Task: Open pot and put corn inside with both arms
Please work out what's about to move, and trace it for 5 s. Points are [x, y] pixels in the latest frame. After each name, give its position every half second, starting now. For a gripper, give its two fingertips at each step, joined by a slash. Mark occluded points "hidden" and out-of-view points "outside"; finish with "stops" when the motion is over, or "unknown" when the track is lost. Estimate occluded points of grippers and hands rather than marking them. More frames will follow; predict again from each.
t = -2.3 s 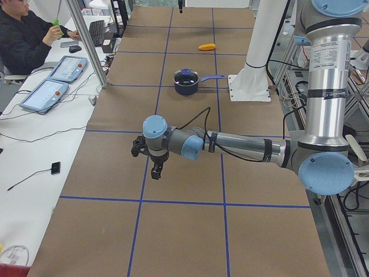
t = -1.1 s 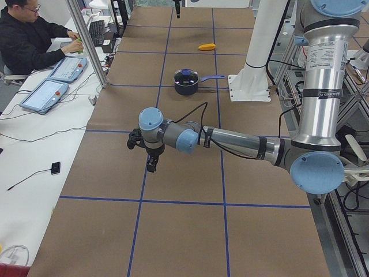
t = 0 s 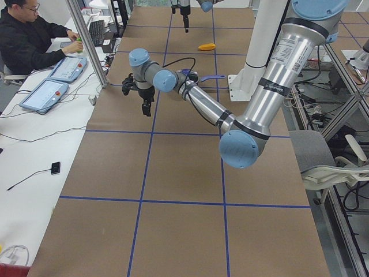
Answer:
robot's left gripper: [149, 115]/[153, 102] [163, 95]/[163, 84] [172, 83]/[173, 73] [181, 75]/[181, 66] [183, 74]/[183, 65] [183, 75]/[183, 66] stops
robot's right gripper: [187, 32]/[186, 28] [191, 36]/[190, 31] [196, 40]/[195, 35] [200, 44]/[199, 38] [207, 48]/[204, 42] [209, 49]/[206, 43] [209, 48]/[207, 44] [209, 49]/[208, 45] [209, 49]/[208, 46] [207, 48]/[206, 45] [203, 48]/[202, 46]

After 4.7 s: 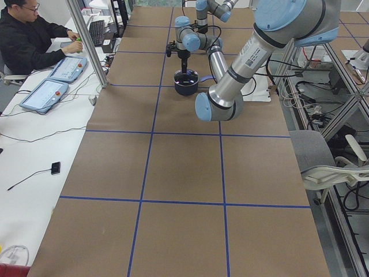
glass pot lid with blue knob: [186, 76] [186, 76] [186, 76] [186, 76] [186, 76] [186, 76] [182, 75] [177, 75] [172, 81] [169, 88] [166, 96]
yellow corn cob: hidden hidden hidden hidden hidden hidden hidden [194, 50] hidden hidden [187, 84]
robot's left gripper: [185, 76]/[185, 68] [184, 77]/[185, 68] [187, 77]/[188, 68] [188, 77]/[188, 69] [188, 77]/[188, 70] [187, 77]/[188, 70] [184, 74]/[185, 68] [177, 74]/[178, 67] [172, 81]/[174, 73] [168, 88]/[170, 81] [166, 95]/[169, 88]
robot's right gripper: [205, 48]/[204, 46] [203, 48]/[202, 46] [203, 48]/[202, 46] [203, 48]/[201, 46] [202, 48]/[201, 46] [202, 48]/[201, 46] [202, 49]/[201, 47] [198, 52]/[197, 50] [194, 59]/[192, 57] [184, 72]/[183, 69] [184, 74]/[182, 70]

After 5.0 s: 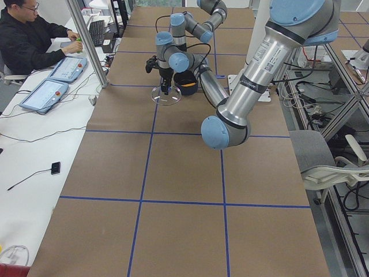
glass pot lid with blue knob: [166, 95] [165, 116] [165, 133] [166, 141] [166, 148] [166, 148] [166, 148] [166, 148] [166, 148] [166, 148] hidden
robot's left gripper: [167, 94]/[169, 87] [164, 114]/[168, 106] [164, 136]/[169, 127] [164, 145]/[168, 136] [165, 148]/[169, 138] [161, 147]/[166, 134] [148, 156]/[154, 141] [151, 177]/[158, 160] [152, 182]/[159, 165] [151, 185]/[158, 168] [151, 188]/[158, 170]
robot's right gripper: [184, 74]/[182, 70] [183, 69]/[180, 64] [179, 65]/[177, 60] [179, 64]/[177, 59] [179, 64]/[177, 59] [176, 61]/[174, 56] [165, 52]/[165, 47] [160, 42]/[162, 36] [161, 27]/[161, 21] [170, 18]/[169, 11] [180, 14]/[180, 8]

